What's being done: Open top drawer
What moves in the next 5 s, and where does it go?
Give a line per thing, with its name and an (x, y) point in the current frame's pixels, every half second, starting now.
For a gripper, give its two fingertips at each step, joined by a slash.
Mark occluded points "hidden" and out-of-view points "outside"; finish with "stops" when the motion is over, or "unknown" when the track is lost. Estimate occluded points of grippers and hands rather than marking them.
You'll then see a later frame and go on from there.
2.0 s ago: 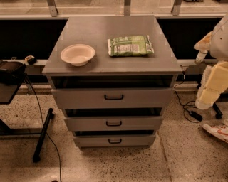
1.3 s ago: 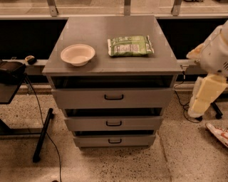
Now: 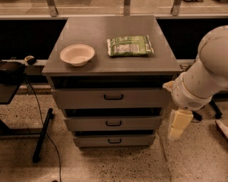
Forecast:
grey drawer with black handle: (113, 93) (113, 93) (113, 93) (113, 93) (113, 93) (113, 94) (114, 96) (114, 99) (114, 104) (114, 108) (114, 109)
robot gripper with yellow fingers: (163, 86)/(172, 138) (152, 78)/(158, 123) (144, 76)/(150, 117) (141, 79)/(146, 115) (141, 82)/(145, 113) (140, 86)/(144, 111) (142, 91)/(147, 113) (143, 95)/(150, 119) (147, 105)/(152, 123) (148, 112)/(152, 122) (142, 108)/(146, 114)

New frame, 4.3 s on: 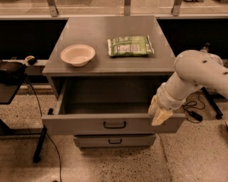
grey drawer with black handle: (114, 108) (114, 109) (114, 109) (114, 110) (114, 110) (114, 113) (114, 116) (114, 117) (114, 118) (114, 119) (114, 123)
robot gripper with yellow fingers: (150, 113)/(154, 124) (144, 109)/(148, 117) (139, 105)/(141, 109) (136, 106)/(138, 108) (137, 117)/(139, 119) (137, 120)/(140, 122) (138, 123)/(140, 125) (138, 127)/(140, 129) (137, 129)/(139, 131) (137, 132)/(139, 134) (139, 139)/(141, 141)

